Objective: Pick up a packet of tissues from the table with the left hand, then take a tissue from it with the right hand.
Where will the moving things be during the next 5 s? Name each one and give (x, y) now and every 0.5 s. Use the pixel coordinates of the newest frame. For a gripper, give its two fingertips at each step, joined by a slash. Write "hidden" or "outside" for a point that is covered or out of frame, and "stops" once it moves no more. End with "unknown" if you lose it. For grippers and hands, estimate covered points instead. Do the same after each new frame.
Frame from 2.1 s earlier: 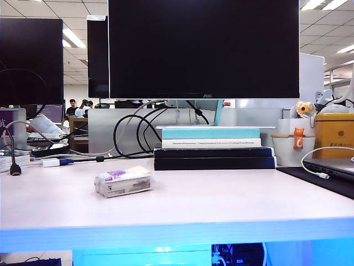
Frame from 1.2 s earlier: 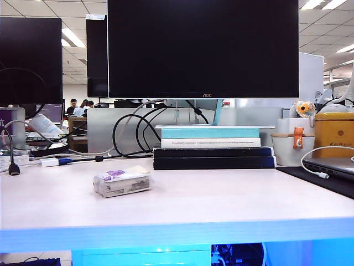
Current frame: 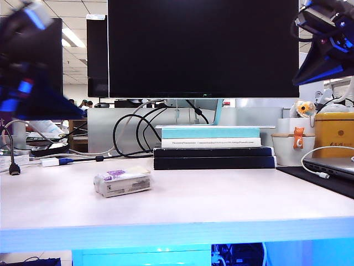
white and purple tissue packet: (123, 182) (123, 182) (123, 182) (123, 182) (123, 182) (124, 182) (127, 178) (137, 159) (160, 118) (198, 81) (229, 49)
folded beige tissue: (127, 175) (127, 175) (127, 175) (127, 175) (127, 175) (128, 174) (131, 171) (142, 151) (166, 106) (204, 66) (235, 32)
robot's left gripper: (63, 107)/(85, 113) (94, 124)/(112, 130) (104, 159)/(121, 166) (112, 166)/(130, 173) (110, 172)/(129, 180) (127, 185)/(146, 195) (135, 188)/(145, 194) (148, 163)/(151, 165) (177, 127)/(178, 126) (237, 75)/(241, 69) (248, 53)/(252, 44)
robot's right gripper: (293, 84)/(295, 85) (291, 93)/(292, 93) (293, 99)/(295, 100) (294, 100)/(296, 100) (296, 101)/(298, 102) (296, 100)/(297, 101) (296, 100)/(297, 101) (268, 80)/(269, 82) outside/(251, 19) outside/(251, 13) (250, 6)/(250, 28)

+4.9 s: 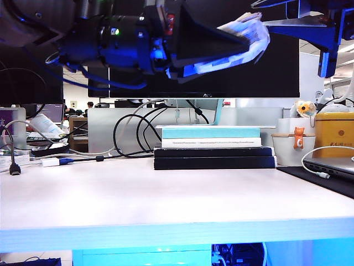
white and purple tissue packet: (228, 48) (236, 55) (202, 72) (170, 119) (166, 161) (162, 178) stops
folded beige tissue: (233, 30) (243, 38) (258, 55) (261, 113) (253, 160) (252, 181) stops
robot's left gripper: (247, 55)/(250, 47) (256, 60)/(261, 52) (225, 80)/(228, 73) (182, 125)/(189, 125) (177, 168)/(183, 170) (166, 163)/(195, 162) (123, 113)/(151, 116) (49, 27)/(84, 26) outside outside outside
robot's right gripper: (250, 4)/(250, 25) (246, 29)/(247, 33) (264, 58)/(265, 61) (267, 108)/(268, 109) (258, 152)/(259, 154) (248, 138)/(270, 166) (254, 72)/(272, 99) (313, 8)/(324, 15) outside outside outside

